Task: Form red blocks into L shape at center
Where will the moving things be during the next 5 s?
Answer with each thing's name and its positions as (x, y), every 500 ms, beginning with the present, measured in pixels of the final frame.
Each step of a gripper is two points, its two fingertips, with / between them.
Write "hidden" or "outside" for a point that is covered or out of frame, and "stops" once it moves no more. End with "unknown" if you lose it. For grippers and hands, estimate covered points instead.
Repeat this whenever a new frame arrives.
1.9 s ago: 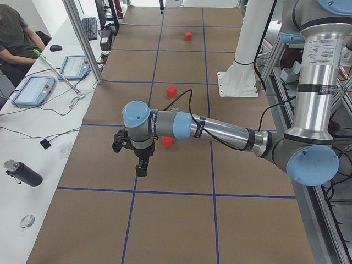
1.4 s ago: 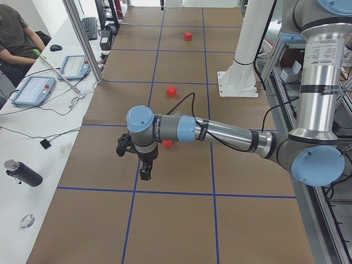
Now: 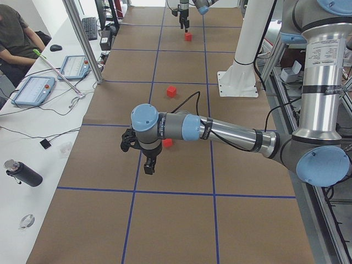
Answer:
red cube: (188, 36) (188, 36) (187, 36) (181, 41) (174, 52) (173, 68) (173, 75) (175, 79) stops
robot's left gripper: (152, 171)/(158, 152) (152, 171)/(158, 152) (152, 170)/(158, 152) (152, 169)/(158, 150) (152, 167)/(158, 149) (149, 162)/(155, 144) (151, 139)/(151, 123) (158, 108)/(151, 96) (165, 89)/(156, 80) (173, 88)/(164, 81) (180, 91)/(170, 85)
robot's right gripper: (186, 34)/(182, 31) (189, 37)/(185, 34) (188, 39)/(186, 36) (181, 39)/(179, 37) (171, 55)/(171, 52) (169, 72)/(170, 68) (171, 78)/(172, 74) (173, 81)/(174, 76) (174, 80)/(175, 74) (166, 55)/(168, 50) (164, 47)/(164, 42)

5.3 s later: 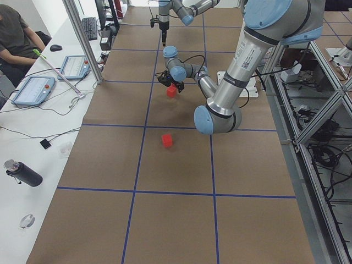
red cube: (172, 91) (172, 91) (172, 91) (171, 90) (169, 88) (165, 82) (163, 79) (166, 81) (168, 81) stops
robot's left gripper: (180, 92)/(170, 86) (177, 92)/(167, 85) (175, 91)/(166, 85) (175, 93)/(167, 87) (173, 90)/(167, 87) (166, 82)/(164, 77) (164, 81)/(163, 76) (167, 82)/(166, 77) (169, 83)/(168, 78) stops

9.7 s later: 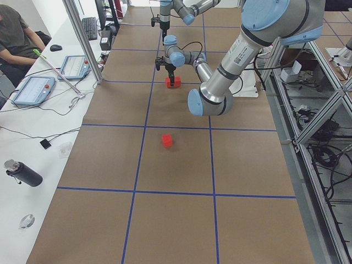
red cube: (167, 141) (167, 141) (167, 141) (167, 141) (167, 141) (167, 141) (167, 141) (167, 141) (167, 141) (167, 136) (166, 127)
robot's left gripper: (172, 86)/(170, 78) (172, 84)/(170, 75) (170, 79)/(168, 72) (163, 79)/(162, 73) (159, 98)/(159, 91) (158, 129)/(159, 119) (159, 142)/(158, 129) (158, 143)/(155, 131) (160, 145)/(157, 133) (164, 145)/(161, 134) (166, 144)/(163, 136)

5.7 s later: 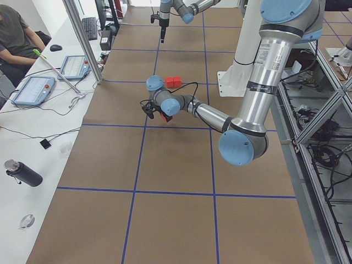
red cube: (166, 116) (166, 106) (167, 97) (168, 87) stops
robot's left gripper: (168, 122)/(163, 116) (172, 99)/(165, 96) (173, 92)/(165, 92) (172, 89)/(165, 90) (174, 90)/(167, 91) (175, 89)/(168, 91) (175, 88)/(168, 90) (175, 88)/(168, 89) (175, 88)/(168, 89) (176, 87)/(167, 89) (177, 85)/(165, 87)
robot's right gripper: (163, 44)/(164, 39) (162, 45)/(164, 40) (163, 48)/(165, 43) (165, 52)/(166, 48) (166, 55)/(167, 50) stops

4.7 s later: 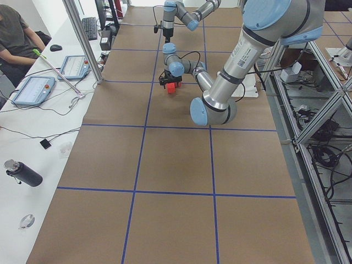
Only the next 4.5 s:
robot's left gripper: (177, 86)/(165, 88) (176, 82)/(164, 84) (180, 84)/(167, 84) (188, 91)/(177, 85) (190, 95)/(182, 88) (188, 99)/(181, 91) (179, 97)/(172, 89) stops

